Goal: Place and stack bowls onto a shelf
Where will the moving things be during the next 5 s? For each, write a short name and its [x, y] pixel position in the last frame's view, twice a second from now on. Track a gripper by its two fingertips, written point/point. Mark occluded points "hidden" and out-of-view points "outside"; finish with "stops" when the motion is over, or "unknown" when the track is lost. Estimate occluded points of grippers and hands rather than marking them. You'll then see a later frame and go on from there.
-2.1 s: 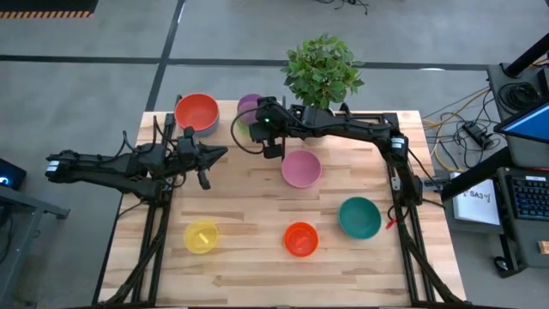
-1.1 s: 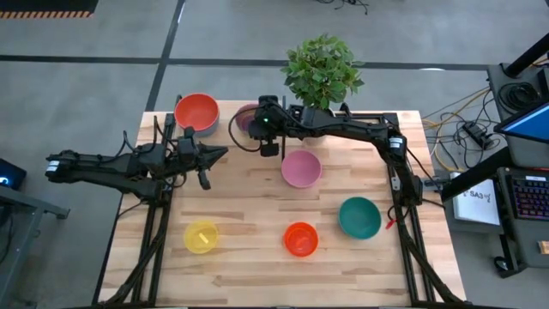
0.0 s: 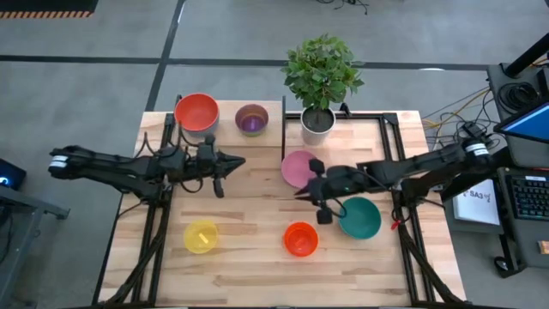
pink bowl: [301, 169] [301, 169] [301, 169] [301, 169] [301, 169] [300, 169] [300, 175] [284, 167] [257, 146] [230, 127] [203, 107]
robot's left gripper: [245, 160]/[245, 160] [260, 170]/[260, 170] [274, 183]/[274, 183] [295, 189]/[296, 196] [302, 183]/[303, 193] [300, 184]/[301, 191] [301, 195]/[301, 195] [288, 195]/[288, 195] [229, 145]/[229, 145] [202, 119]/[202, 119] [209, 120]/[209, 120]
robot's right gripper: [294, 197]/[294, 195] [302, 202]/[302, 200] [311, 209]/[311, 207] [323, 212]/[323, 211] [329, 214]/[328, 212] stops

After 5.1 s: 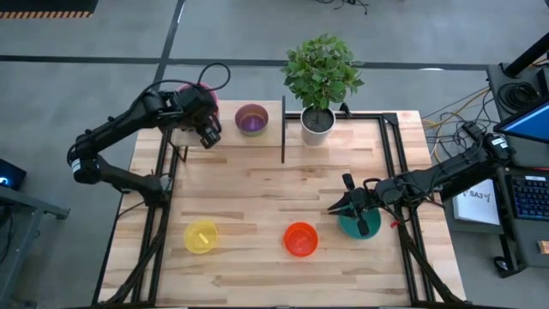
robot's left gripper: [210, 120]/[210, 120] [211, 120]/[212, 120] [209, 117]/[211, 120] [213, 105]/[217, 109] [214, 111]/[214, 111] [209, 116]/[209, 116] [188, 121]/[188, 121] [191, 122]/[191, 122] [220, 144]/[220, 144] [229, 169]/[229, 169] [231, 170]/[231, 170]
robot's right gripper: [328, 213]/[327, 211] [328, 213]/[327, 211] [328, 213]/[327, 211] [328, 213]/[327, 211] [328, 213]/[327, 211] [328, 213]/[327, 211] [327, 211]/[326, 209] [327, 211]/[326, 209] [318, 214]/[318, 213] [325, 220]/[326, 218] [342, 225]/[345, 221]

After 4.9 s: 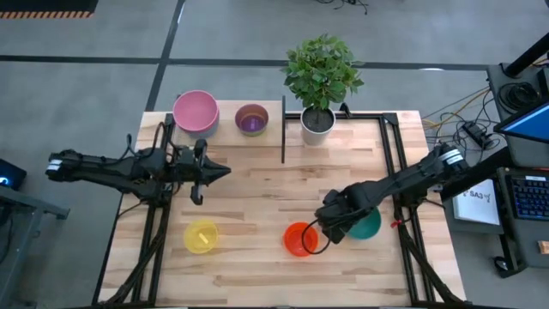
teal bowl: [359, 218] [359, 218] [346, 213] [332, 207] [310, 214] [302, 235] [303, 243] [303, 242] [304, 225] [279, 197] [233, 145]
robot's left gripper: [231, 170]/[231, 170] [231, 170]/[231, 170] [229, 169]/[229, 169] [231, 168]/[231, 168] [247, 175]/[247, 179] [283, 205]/[276, 219] [296, 234]/[285, 243] [286, 246]/[285, 247] [287, 241]/[287, 241] [271, 223]/[271, 223] [234, 161]/[234, 161]
robot's right gripper: [342, 224]/[345, 221] [338, 228]/[344, 221] [338, 225]/[339, 224] [333, 224]/[333, 224] [319, 232]/[319, 232] [324, 256]/[324, 256] [326, 257]/[326, 257] [324, 255]/[323, 254] [322, 250]/[313, 241] [314, 212]/[310, 198] [317, 208]/[314, 195]

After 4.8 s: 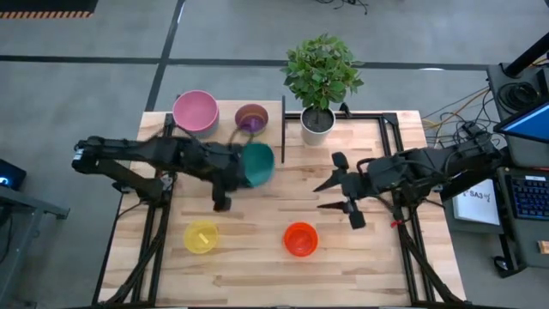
teal bowl: [254, 165] [192, 105] [192, 103] [195, 104] [195, 107] stops
robot's left gripper: [252, 188]/[252, 188] [208, 127]/[208, 127] [206, 116]/[206, 116] [208, 118]/[209, 118] [207, 114]/[211, 120] [209, 104]/[211, 106] [213, 112]/[213, 112] [211, 116]/[211, 116] [196, 122]/[196, 122] [199, 121]/[199, 121] [216, 140]/[216, 140]
robot's right gripper: [317, 207]/[314, 193] [316, 210]/[313, 197] [316, 212]/[314, 200] [316, 213]/[313, 201] [315, 213]/[312, 201] [312, 216]/[309, 203] [310, 216]/[307, 204] [310, 216]/[307, 204] [310, 216]/[307, 204] [309, 216]/[307, 204] [303, 212]/[303, 201]

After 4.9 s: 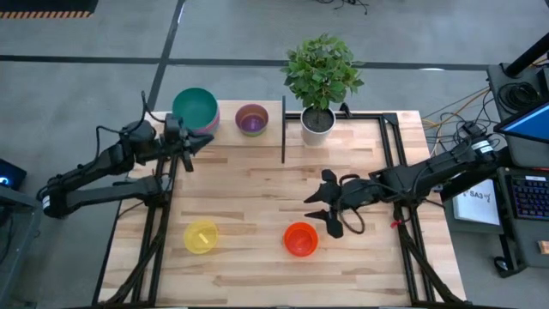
small orange bowl: [300, 239] [300, 239] [300, 239] [300, 239] [297, 239] [285, 237] [284, 237] [279, 221] [267, 180] [254, 139] [248, 115]
robot's left gripper: [214, 136]/[214, 136] [214, 156]/[214, 156] [221, 175]/[221, 175] [227, 178]/[227, 178] [227, 178]/[227, 178] [230, 175]/[230, 175] [226, 174]/[226, 174] [227, 175]/[227, 175] [227, 174]/[227, 174] [220, 179]/[220, 179] [219, 181]/[219, 181]
robot's right gripper: [304, 214]/[303, 202] [303, 209]/[304, 200] [298, 219]/[296, 209] [296, 229]/[294, 221] [290, 225]/[290, 225] [271, 208]/[271, 208] [276, 221]/[274, 212] [279, 223]/[278, 220] [266, 208]/[266, 208] [252, 134]/[252, 134] [259, 95]/[259, 95]

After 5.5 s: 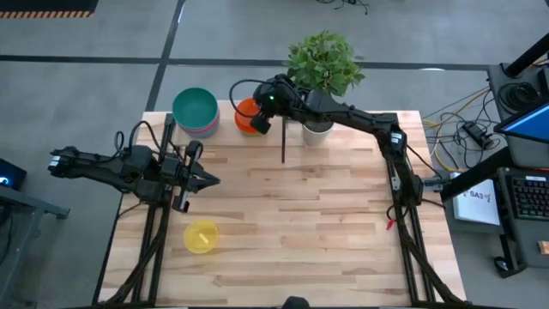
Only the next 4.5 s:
translucent yellow bowl: [201, 237] [201, 237] [201, 237] [201, 237] [201, 237] [201, 237] [201, 237] [201, 237] [219, 243] [248, 188]
robot's left gripper: [219, 181]/[219, 181] [219, 181]/[219, 181] [219, 181]/[219, 181] [220, 182]/[220, 182] [235, 178]/[235, 178] [231, 202]/[231, 202] [211, 220]/[210, 226] [209, 220]/[209, 226] [218, 228]/[218, 229] [244, 179]/[244, 179]
robot's right gripper: [260, 99]/[260, 99] [258, 97]/[258, 97] [257, 99]/[259, 97] [254, 105]/[257, 99] [275, 152]/[276, 150] [310, 205]/[310, 204] [320, 218]/[320, 217] [322, 220]/[322, 219] [324, 224]/[323, 222] [328, 232]/[327, 230]

